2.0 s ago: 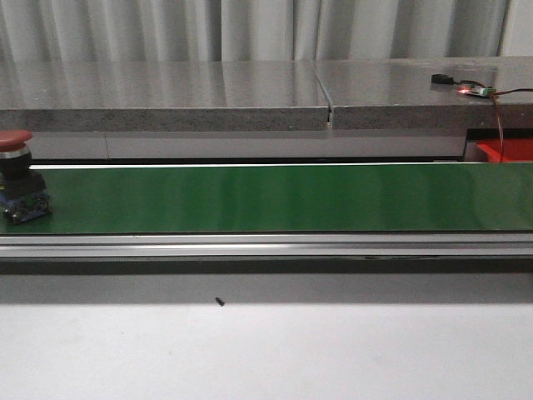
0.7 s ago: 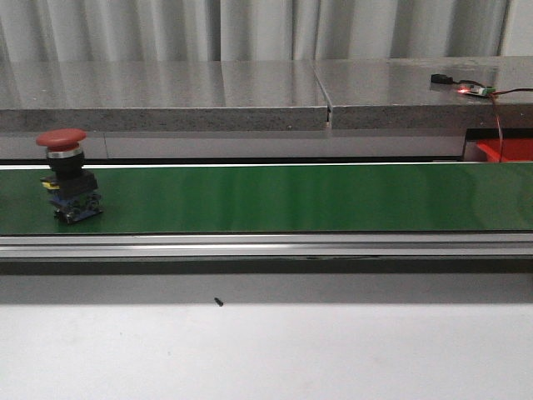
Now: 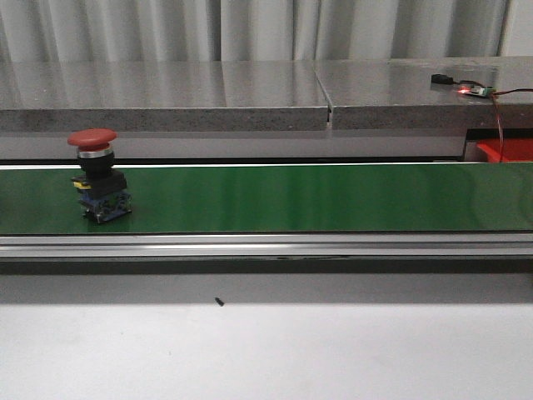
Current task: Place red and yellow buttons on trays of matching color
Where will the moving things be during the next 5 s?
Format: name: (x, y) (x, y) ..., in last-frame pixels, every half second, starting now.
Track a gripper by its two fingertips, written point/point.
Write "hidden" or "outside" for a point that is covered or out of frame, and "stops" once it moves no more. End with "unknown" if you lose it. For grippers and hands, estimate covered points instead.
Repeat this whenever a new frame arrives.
red mushroom push button: (100, 176) (121, 176) (142, 176) (163, 176) (182, 175) (202, 175) (223, 175) (243, 150) (264, 118) (285, 86) (418, 52)
yellow mushroom push button: hidden hidden hidden hidden (7, 180) (15, 174) (24, 167) (40, 166) (57, 165) (75, 165) (93, 165)
robot's right gripper: outside outside outside outside outside (324, 11)/(358, 22) (250, 111)/(291, 112) (250, 168)/(288, 161) (259, 164)/(275, 160) (300, 88)/(316, 86) (431, 50)/(447, 50)

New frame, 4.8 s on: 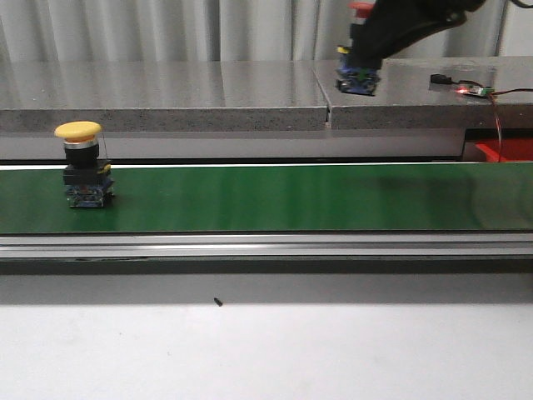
red mushroom push button: (361, 49) (476, 54) hidden hidden hidden hidden hidden hidden hidden hidden hidden
yellow mushroom push button: (85, 165) (105, 164) (126, 164) (144, 164) (162, 163) (179, 163) (197, 163) (217, 163) (238, 163) (259, 162) (279, 162)
robot's right gripper: (375, 52)/(391, 52) (520, 61)/outside outside outside outside outside outside outside (486, 80)/outside (375, 108)/(418, 104) (319, 147)/(354, 135)

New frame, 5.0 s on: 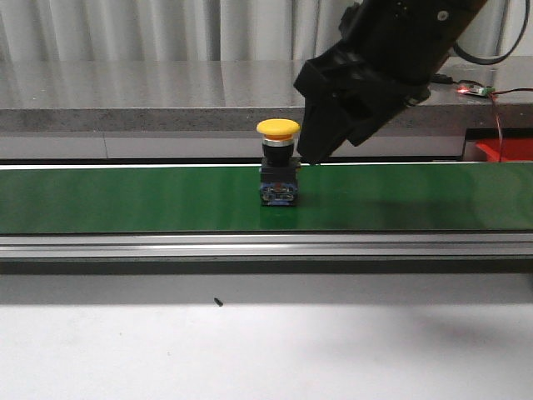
yellow mushroom push button: (279, 162) (301, 162) (306, 151) (465, 123) hidden hidden hidden hidden hidden hidden hidden
robot's right gripper: (319, 147)/(354, 135) (287, 151)/(317, 143) (294, 132)/(323, 131) (450, 103)/(487, 105) outside outside outside outside outside outside outside

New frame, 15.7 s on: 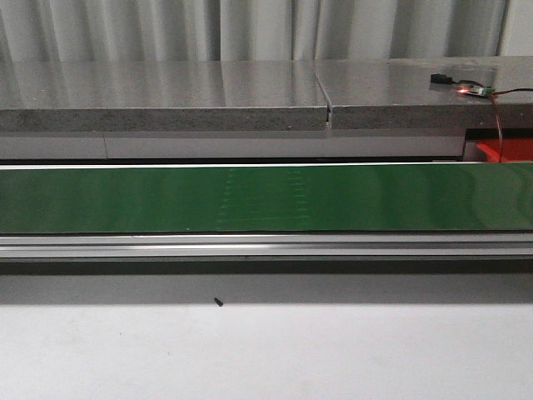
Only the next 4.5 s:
red mushroom push button: hidden (1, 191) (6, 180) (12, 168) (24, 164) (41, 164) (58, 164) (75, 164) (92, 164) (111, 164)

